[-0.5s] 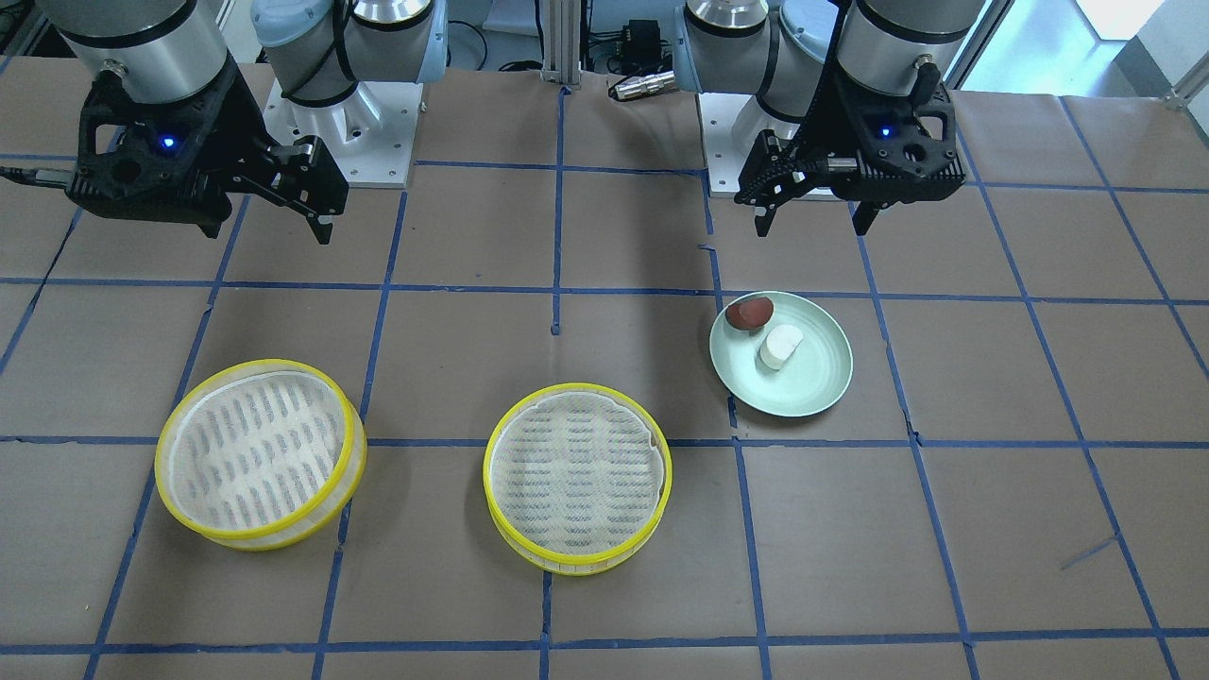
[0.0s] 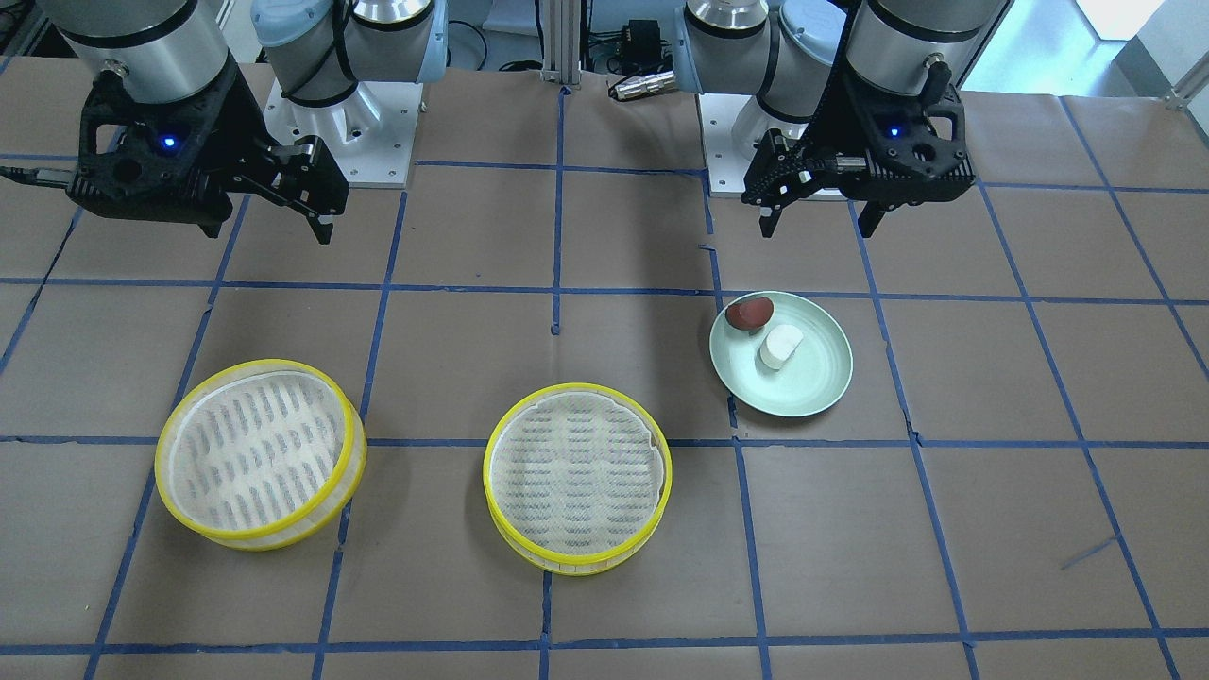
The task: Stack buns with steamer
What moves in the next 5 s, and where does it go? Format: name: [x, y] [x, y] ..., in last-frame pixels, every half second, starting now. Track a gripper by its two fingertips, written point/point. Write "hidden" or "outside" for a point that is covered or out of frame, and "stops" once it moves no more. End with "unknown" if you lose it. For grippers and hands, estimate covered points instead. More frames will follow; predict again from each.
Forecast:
white bun: [780, 346] [780, 346] [780, 346] [780, 346] [780, 346] [787, 356] [801, 376] hidden hidden hidden [595, 453]
robot's left gripper: [857, 233]/[767, 232] [878, 241]/[789, 239] [843, 286]/[772, 283] [817, 324]/[756, 319] [806, 345]/[752, 340] [789, 353]/[777, 352] [787, 374]/[780, 374] [683, 403]/[678, 404] [619, 424]/[612, 425] [642, 420]/[589, 427] [650, 418]/[586, 427]
robot's right gripper: [324, 236]/[223, 230] [325, 236]/[224, 230] [327, 236]/[225, 231] [318, 261]/[213, 256] [310, 264]/[202, 259] [319, 313]/[216, 310] [227, 370]/[129, 370] [188, 414]/[103, 416] [204, 426]/[129, 426] [209, 429]/[148, 428] [165, 450]/[159, 450]

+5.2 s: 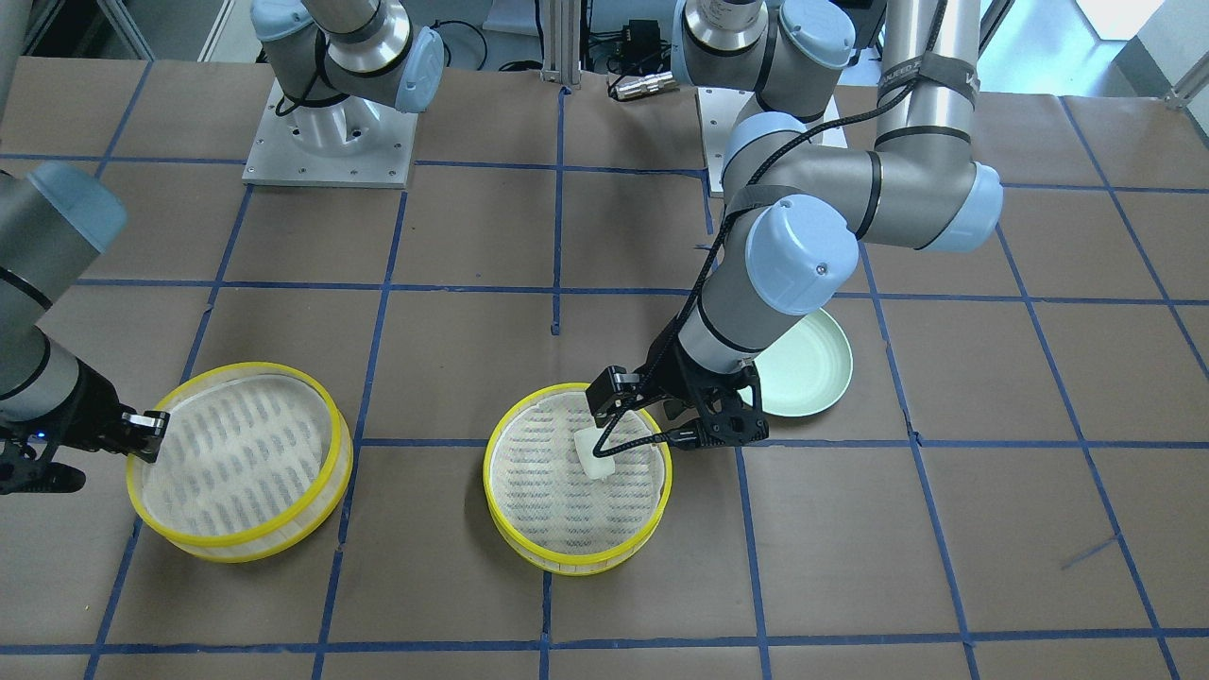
brown bun: hidden hidden [750, 312] hidden hidden hidden [712, 372] [647, 407] [562, 453] [533, 474] [533, 474]
yellow-rimmed steamer tray: [240, 461] [362, 467] [477, 472] [531, 469] [575, 466] stops
robot's left gripper: [668, 412]/[604, 419] [767, 352]/[707, 353] [797, 316]/[737, 315] [784, 321]/[731, 320] [765, 330]/[750, 330] [781, 349]/[773, 349] [749, 372]/[745, 374] [657, 401]/[652, 402] [633, 406]/[598, 412] [709, 361]/[631, 363] [798, 260]/[708, 257]
robot's right gripper: [153, 454]/[146, 454] [215, 456]/[207, 456] [392, 443]/[385, 441] [477, 439]/[471, 437] [487, 433]/[481, 431] [489, 426]/[483, 424] [495, 428]/[480, 424] [447, 441]/[373, 424] [329, 336]/[237, 326] [337, 254]/[238, 250] [332, 232]/[229, 239]

